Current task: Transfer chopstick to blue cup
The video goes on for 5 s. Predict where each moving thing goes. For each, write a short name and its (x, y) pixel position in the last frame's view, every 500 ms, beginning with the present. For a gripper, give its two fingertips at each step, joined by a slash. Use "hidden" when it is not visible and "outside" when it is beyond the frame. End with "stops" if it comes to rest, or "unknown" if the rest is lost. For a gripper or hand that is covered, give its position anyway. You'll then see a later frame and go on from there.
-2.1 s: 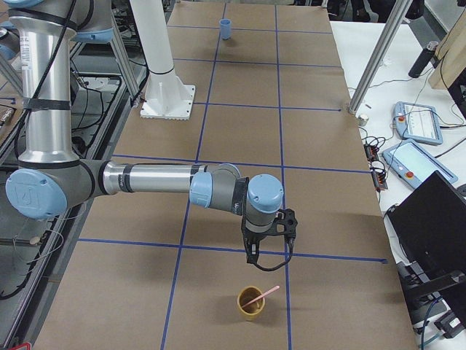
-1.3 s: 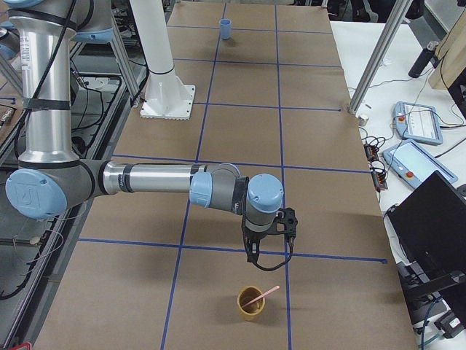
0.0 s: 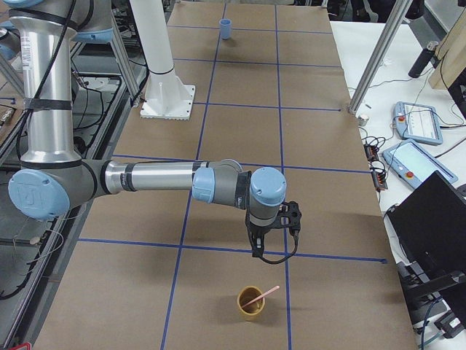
blue cup: (225, 29) (225, 29) (225, 29) (225, 29) (225, 29) (225, 29) (225, 29) (228, 29) (236, 30) (245, 31) (260, 36)
robot's left gripper: outside/(263, 0) (261, 2)/(259, 8) (243, 10)/(243, 15) (233, 14)/(232, 19) (229, 18)/(227, 22) (227, 20)/(226, 24) (227, 23)/(225, 26) (226, 26)/(226, 26) (226, 24)/(226, 24) (238, 27)/(237, 27) (261, 28)/(261, 28)

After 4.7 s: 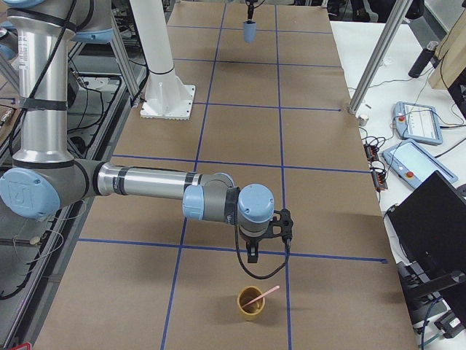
blue cup: (249, 31) (271, 40) (284, 53) (278, 79) (274, 90) (272, 94) stops
robot's left gripper: (248, 28)/(248, 28) (275, 29)/(275, 29) (285, 47)/(285, 47) (278, 74)/(279, 74) (269, 87)/(269, 87) (268, 89)/(268, 90) (268, 89)/(268, 91) (272, 77)/(276, 85) (278, 72)/(282, 80) (278, 67)/(282, 75) (277, 66)/(282, 74)
robot's right gripper: (251, 228)/(252, 255) (250, 229)/(250, 257) (249, 230)/(250, 257) (249, 229)/(250, 256) (249, 228)/(250, 256) (249, 227)/(250, 254) (249, 227)/(250, 255) (250, 231)/(251, 259) (247, 256)/(250, 286) (260, 275)/(269, 306) (266, 281)/(276, 311)

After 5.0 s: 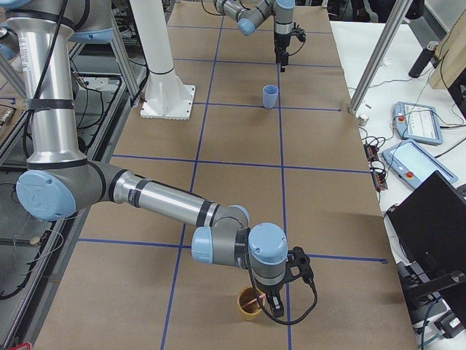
pink chopstick: (261, 297) (261, 297) (261, 297) (261, 296) (262, 296) (263, 297) (264, 297) (271, 285) (279, 270) (290, 238) (307, 172)
robot's left gripper: (277, 66)/(282, 74) (277, 66)/(281, 74) (277, 66)/(281, 74) (277, 66)/(281, 74) (277, 66)/(281, 74) (277, 66)/(281, 74) (276, 66)/(281, 74) (276, 66)/(280, 74) (275, 66)/(279, 75) (275, 65)/(279, 73) (287, 46)/(288, 53)
robot's right gripper: (266, 281)/(276, 311) (267, 283)/(274, 306) (269, 287)/(273, 299) (270, 286)/(274, 296) (272, 285)/(276, 296) (275, 288)/(276, 291) (277, 287)/(278, 290) (283, 286)/(284, 289) (288, 269)/(289, 272) (313, 226)/(315, 229) (335, 159)/(336, 161)

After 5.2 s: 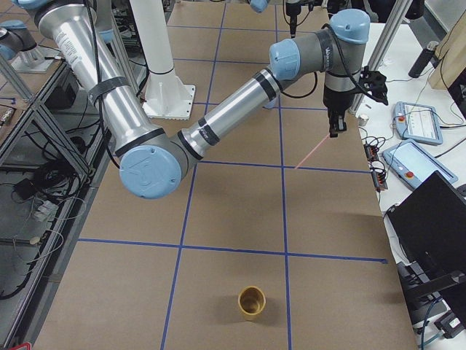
pink chopstick: (313, 151) (301, 127) (288, 104) (276, 80) (278, 77) (279, 76) (276, 79) (274, 82) (276, 85) (278, 88) (278, 89)
robot's left gripper: (293, 35)/(292, 43) (297, 10)/(295, 19) (294, 1)/(290, 8) (290, 2)/(286, 8) (290, 2)/(286, 9) (289, 3)/(285, 9) (288, 3)/(285, 9) (288, 3)/(285, 10) (289, 3)/(285, 9) (289, 2)/(286, 9) (285, 2)/(282, 9)
robot's right gripper: (333, 136)/(334, 138) (317, 86)/(317, 87) (293, 69)/(293, 71) (286, 65)/(286, 66) (290, 60)/(290, 61) (289, 64)/(289, 65) (283, 69)/(283, 71) (283, 72)/(283, 73) (285, 64)/(287, 72) (290, 64)/(292, 80) (300, 112)/(304, 133)

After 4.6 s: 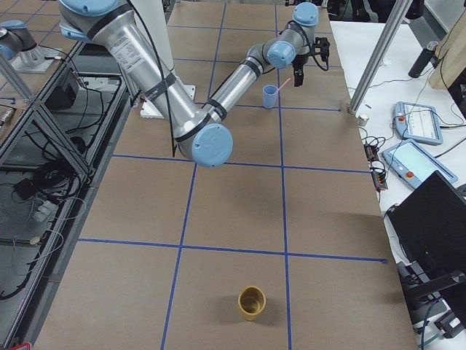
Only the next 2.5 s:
robot's left gripper: (289, 2)/(286, 9) (284, 2)/(281, 9) (278, 0)/(276, 7) outside/(266, 1) stops
robot's right gripper: (294, 69)/(296, 87) (297, 129)/(302, 151) (274, 200)/(280, 224) (265, 215)/(268, 241) (256, 220)/(259, 246) (256, 221)/(259, 247)

